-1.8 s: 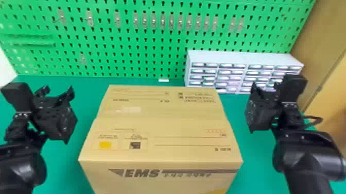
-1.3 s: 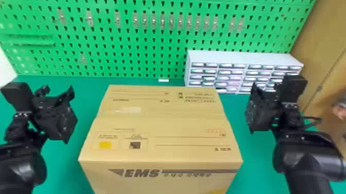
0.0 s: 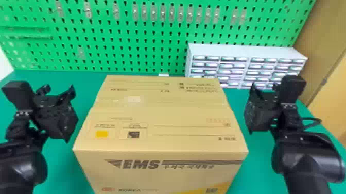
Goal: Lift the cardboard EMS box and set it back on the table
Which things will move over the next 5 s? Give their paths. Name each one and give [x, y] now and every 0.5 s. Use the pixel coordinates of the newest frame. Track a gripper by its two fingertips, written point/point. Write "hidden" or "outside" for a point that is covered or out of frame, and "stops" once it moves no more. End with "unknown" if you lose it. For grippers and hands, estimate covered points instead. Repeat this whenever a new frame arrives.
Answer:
cardboard EMS box: [161, 140] [161, 135] [161, 131] [161, 127] [161, 127] [161, 127] [161, 127] [161, 127] [161, 127] [159, 127] [157, 127]
left gripper: [48, 86]/[72, 86] [48, 86]/[72, 86] [48, 86]/[72, 86] [48, 86]/[72, 86] [49, 87]/[73, 87] [49, 88]/[74, 87] [50, 88]/[74, 87] [54, 87]/[78, 86] [63, 86]/[87, 85] [67, 85]/[90, 85] [69, 85]/[92, 84]
right gripper: [253, 83]/[276, 84] [253, 83]/[276, 84] [253, 83]/[276, 85] [253, 83]/[276, 85] [252, 85]/[274, 86] [251, 87]/[273, 88] [252, 87]/[272, 89] [250, 86]/[269, 88] [243, 84]/[262, 86] [238, 83]/[257, 85] [233, 83]/[252, 84]

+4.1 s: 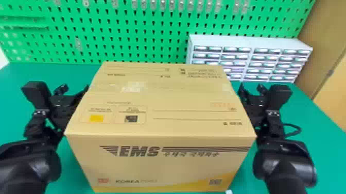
cardboard EMS box: [161, 127] [159, 127] [157, 127] [155, 126] [154, 123] [153, 113] [152, 104] [151, 100] [152, 104] [153, 111] [153, 120]
left gripper: [65, 86]/[89, 85] [68, 85]/[91, 85] [70, 84]/[93, 84] [71, 83]/[94, 83] [70, 80]/[93, 80] [67, 70]/[91, 70] [64, 60]/[88, 60] [62, 55]/[86, 55] [63, 58]/[88, 58] [67, 66]/[91, 66] [70, 76]/[93, 76]
right gripper: [242, 84]/[261, 85] [237, 83]/[256, 84] [232, 82]/[251, 84] [228, 81]/[247, 83] [226, 77]/[246, 79] [228, 66]/[248, 67] [231, 54]/[252, 55] [232, 49]/[254, 51] [231, 54]/[253, 55] [229, 63]/[250, 64] [227, 72]/[247, 73]

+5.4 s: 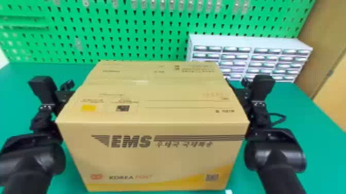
left gripper: [71, 81]/[95, 81] [72, 85]/[95, 85] [70, 89]/[93, 88] [59, 89]/[82, 88] [53, 87]/[76, 86] [52, 86]/[75, 86] [52, 87]/[75, 86] [50, 86]/[74, 86] stops
right gripper: [225, 79]/[245, 80] [225, 83]/[245, 84] [228, 88]/[247, 89] [243, 88]/[262, 90] [254, 88]/[275, 90] [255, 88]/[277, 91] [256, 88]/[278, 90] [257, 87]/[279, 90] [258, 87]/[281, 89] stops

